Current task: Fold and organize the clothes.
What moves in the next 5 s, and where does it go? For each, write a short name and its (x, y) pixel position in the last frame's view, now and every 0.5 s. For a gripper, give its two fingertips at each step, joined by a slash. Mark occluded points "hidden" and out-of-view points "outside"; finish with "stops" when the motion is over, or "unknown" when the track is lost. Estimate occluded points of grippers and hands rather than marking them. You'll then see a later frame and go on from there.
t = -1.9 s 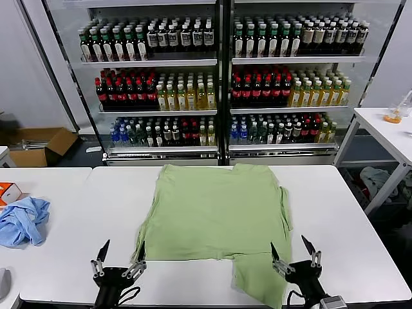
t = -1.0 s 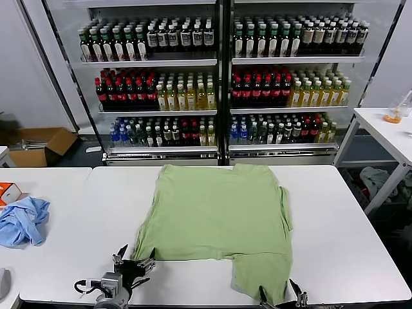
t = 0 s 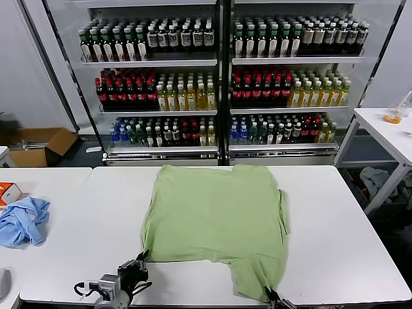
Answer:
light green polo shirt: (218, 221) (218, 221) (218, 213) (217, 209) (217, 204) (217, 202) (217, 202) (216, 201) (215, 201) (217, 205) (220, 216)
robot's left gripper: (147, 248)/(148, 248) (145, 238)/(146, 238) (148, 231)/(150, 231) (150, 218)/(151, 218) (153, 208)/(155, 208) (154, 204)/(157, 205) (144, 208)/(161, 210) (142, 214)/(162, 216) (149, 216)/(155, 217) (153, 221)/(155, 221) (152, 240)/(153, 241)
robot's right gripper: (270, 285)/(268, 285) (284, 251)/(282, 252) (286, 226)/(284, 226) (281, 204)/(279, 205) (278, 195)/(276, 195) (274, 194)/(266, 197) (291, 209)/(269, 215) (290, 226)/(268, 229) (280, 228)/(272, 229) (282, 232)/(281, 232) (294, 247)/(292, 248)

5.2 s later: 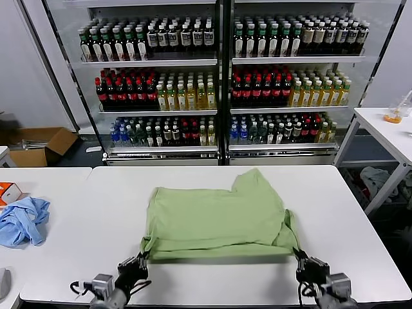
light green polo shirt: (221, 221) (221, 235) (221, 235) (221, 235) (221, 235) (220, 233) (219, 232) (219, 231) (221, 230) (221, 233) (221, 239)
robot's left gripper: (149, 249)/(151, 249) (134, 248)/(147, 249) (123, 221)/(148, 223) (132, 197)/(155, 199) (144, 188)/(166, 191) (151, 192)/(170, 196) (160, 195)/(166, 196) (160, 189)/(161, 189) (159, 190)/(160, 190) (153, 202)/(155, 202) (150, 221)/(152, 221)
robot's right gripper: (300, 257)/(297, 258) (313, 240)/(295, 245) (299, 202)/(274, 206) (282, 179)/(260, 182) (277, 179)/(256, 180) (268, 184)/(253, 184) (260, 188)/(257, 188) (258, 180)/(257, 180) (267, 174)/(265, 175) (284, 187)/(282, 187) (293, 210)/(291, 210)

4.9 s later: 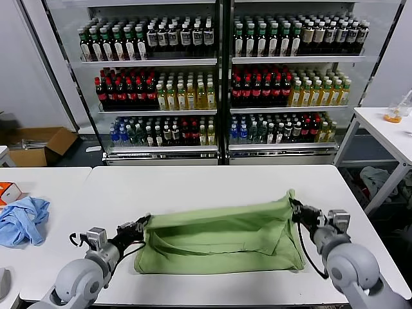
light green polo shirt: (221, 239) (221, 242) (221, 244) (220, 245) (217, 245) (196, 242) (176, 237) (168, 235) (177, 235) (186, 236) (190, 236)
robot's left gripper: (150, 217)/(151, 217) (148, 226)/(153, 227) (139, 227)/(160, 229) (144, 234)/(164, 235) (147, 237)/(153, 237) (118, 230)/(120, 229) (93, 206)/(94, 206) (148, 200)/(149, 200) (189, 206)/(191, 206) (198, 211)/(208, 207) (143, 221)/(165, 216)
robot's right gripper: (292, 206)/(290, 206) (292, 220)/(288, 220) (299, 222)/(279, 223) (303, 222)/(277, 224) (303, 220)/(277, 222) (305, 217)/(279, 219) (303, 217)/(277, 219) (302, 215)/(276, 217) (300, 214)/(274, 217) (297, 214)/(271, 217) (295, 214)/(269, 218)

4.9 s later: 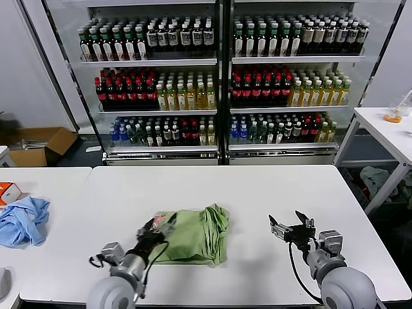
light green polo shirt: (190, 236) (190, 236) (190, 236) (192, 236) (181, 235) (109, 224) (132, 221) (163, 220) (184, 218) stops
robot's left gripper: (155, 217)/(175, 212) (141, 227)/(163, 221) (151, 234)/(167, 229) (162, 230)/(165, 229) (154, 222)/(155, 221) (86, 201)/(87, 200) (124, 204)/(126, 204) (194, 209)/(195, 209) (217, 200)/(225, 201) (172, 191)/(195, 192) (113, 203)/(140, 201)
robot's right gripper: (295, 214)/(269, 217) (296, 216)/(270, 220) (295, 218)/(269, 222) (298, 220)/(271, 224) (298, 219)/(272, 223) (296, 213)/(269, 218) (298, 215)/(271, 219) (306, 218)/(278, 221) (309, 214)/(281, 218) (281, 209)/(255, 212) (237, 209)/(215, 209)

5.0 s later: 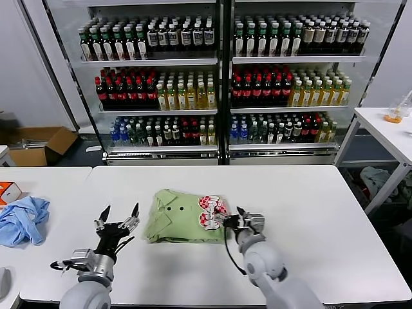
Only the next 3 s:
light green polo shirt: (187, 218) (181, 218) (195, 212) (215, 208) (238, 204) (242, 203) (242, 203)
robot's left gripper: (112, 204)/(138, 202) (98, 210)/(126, 207) (96, 212)/(124, 208) (103, 209)/(131, 207) (112, 206)/(139, 205) (119, 204)/(146, 205) (123, 202)/(150, 204)
robot's right gripper: (235, 209)/(213, 209) (215, 213)/(201, 212) (217, 207)/(215, 207) (254, 193)/(252, 194) (287, 179)/(272, 182) (315, 188)/(287, 192) (321, 198)/(291, 201)

